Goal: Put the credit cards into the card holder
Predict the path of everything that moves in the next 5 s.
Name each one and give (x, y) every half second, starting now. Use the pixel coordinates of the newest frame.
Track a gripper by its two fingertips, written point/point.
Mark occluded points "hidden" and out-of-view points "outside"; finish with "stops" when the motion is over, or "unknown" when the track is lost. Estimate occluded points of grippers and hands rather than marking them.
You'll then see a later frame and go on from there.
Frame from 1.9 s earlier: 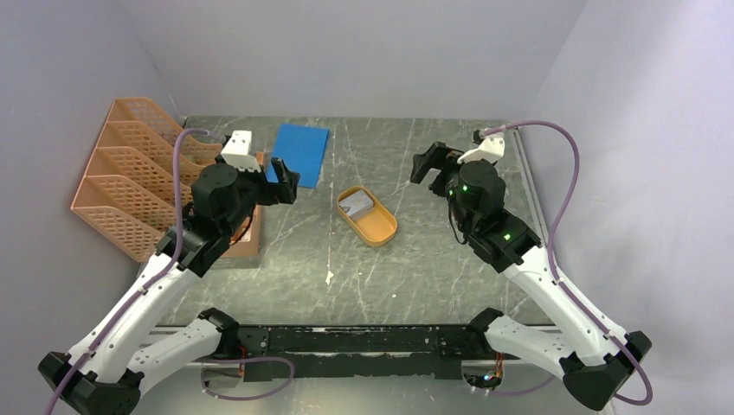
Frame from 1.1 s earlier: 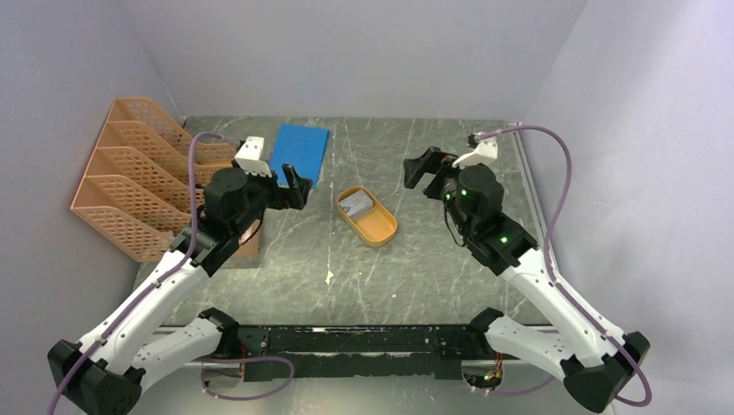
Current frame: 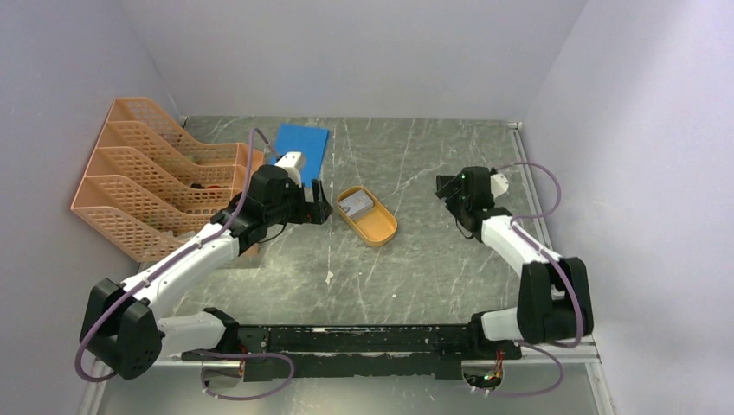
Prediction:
black card holder: (452, 186) (452, 186) (448, 189) (444, 193) (439, 197) (415, 237) (409, 268) (406, 276) (404, 276) (399, 274) (383, 273)
robot's left gripper: (303, 207)/(332, 210) (303, 210)/(332, 212) (302, 211)/(331, 213) (301, 212)/(330, 214) (301, 212)/(330, 213) (303, 212)/(331, 214) (304, 213)/(331, 214) (313, 216)/(340, 222) (312, 215)/(340, 221) (312, 215)/(340, 222) (313, 228)/(341, 236)
robot's right gripper: (440, 191)/(456, 210) (455, 167)/(468, 192) (464, 163)/(480, 186) (460, 171)/(475, 186) (442, 185)/(460, 195) (413, 221)/(434, 225) (405, 252)/(427, 253) (400, 247)/(428, 253) (409, 266)/(429, 284) (402, 264)/(419, 277) (387, 269)/(406, 273)

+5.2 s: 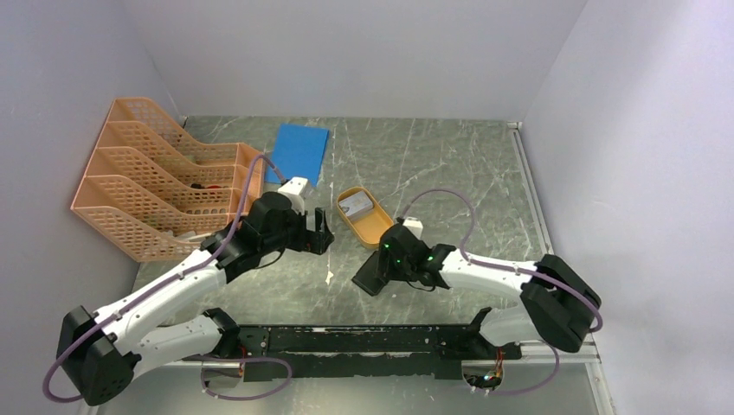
black card holder: (373, 274) (352, 277) (353, 277) (353, 277) (354, 277) (354, 277) (350, 276) (351, 276) (355, 277) stops
robot's left gripper: (304, 230)/(333, 237) (291, 231)/(321, 237) (292, 240)/(322, 245) (304, 268)/(328, 271) (321, 273)/(342, 275) (339, 288)/(346, 290) (332, 274)/(345, 277) (325, 280)/(341, 283) (342, 288)/(353, 293) (336, 276)/(347, 279) (346, 269)/(350, 269)
robot's right gripper: (375, 271)/(394, 274) (354, 279)/(377, 278) (369, 275)/(393, 275) (372, 276)/(393, 279) (367, 280)/(386, 284) (363, 272)/(377, 275) (356, 265)/(371, 266) (365, 274)/(380, 277) (370, 265)/(387, 267) (367, 269)/(384, 268) (357, 270)/(372, 268)

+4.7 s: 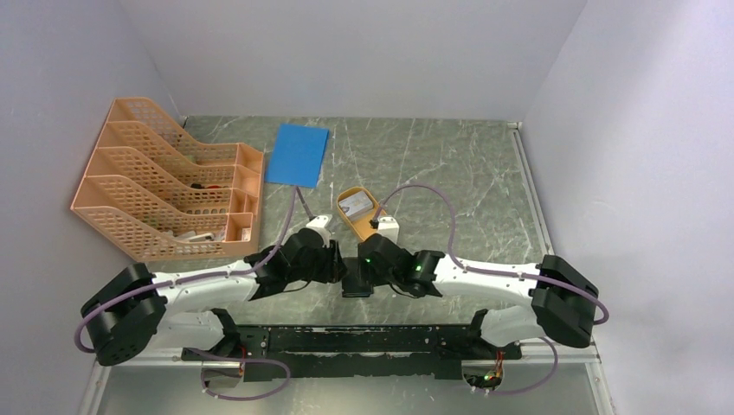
robot's right gripper: (358, 273)/(374, 270) (356, 271)/(370, 268) (357, 276)/(371, 271) (356, 275)/(371, 269) (359, 274)/(364, 272) (361, 272)/(362, 272) (367, 271)/(367, 271) (375, 269)/(383, 267) (358, 271)/(372, 265) (364, 268)/(371, 265) (367, 265)/(367, 265)

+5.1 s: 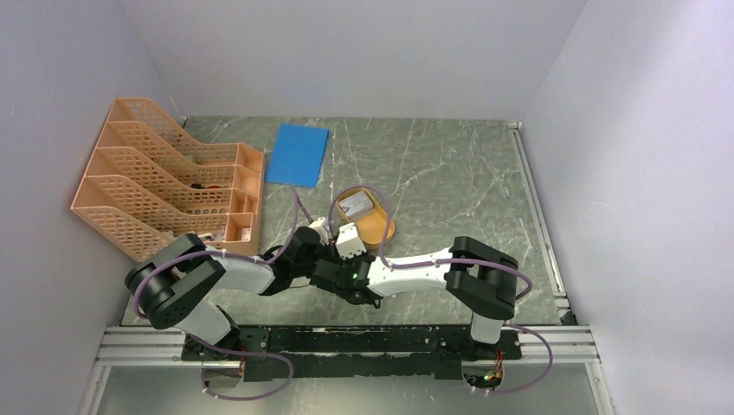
robot's right gripper: (368, 265)/(368, 265) (372, 265)/(372, 265) (379, 265)/(379, 265) (388, 266)/(388, 266) (382, 266)/(382, 266) (367, 263)/(368, 263) (368, 264)/(369, 264) (369, 264)/(370, 264) (384, 270)/(384, 270) (392, 278)/(407, 279) (352, 274)/(367, 273)

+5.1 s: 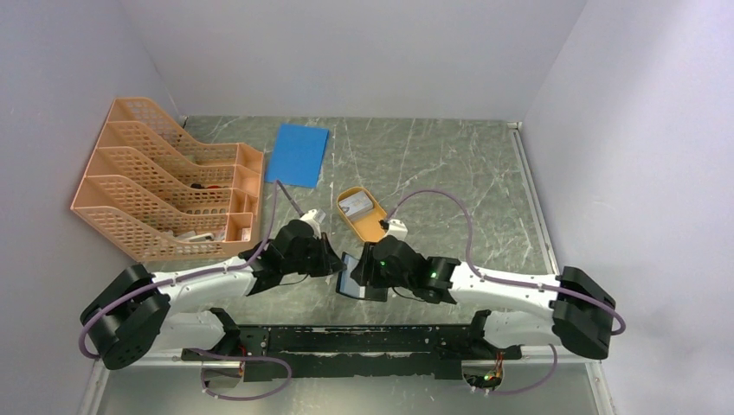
robot's right gripper: (352, 273)/(366, 273) (363, 278)/(374, 279) (364, 278)/(375, 279) (369, 276)/(381, 280) (361, 272)/(376, 277) (353, 268)/(370, 273) (350, 272)/(368, 276) (358, 275)/(370, 277) (366, 277)/(373, 279) (356, 276)/(373, 280) (352, 273)/(370, 277)

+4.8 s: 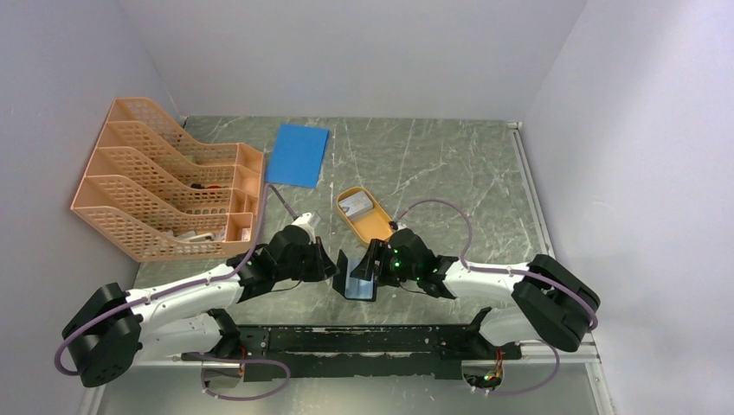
robot's left gripper: (338, 270)/(338, 270) (338, 271)/(338, 271) (338, 271)/(338, 271) (333, 272)/(335, 271) (318, 254)/(335, 255) (322, 270)/(339, 271) (323, 277)/(338, 276) (337, 277)/(338, 277) (338, 273)/(339, 273) (337, 272)/(340, 272) (339, 272)/(347, 272)

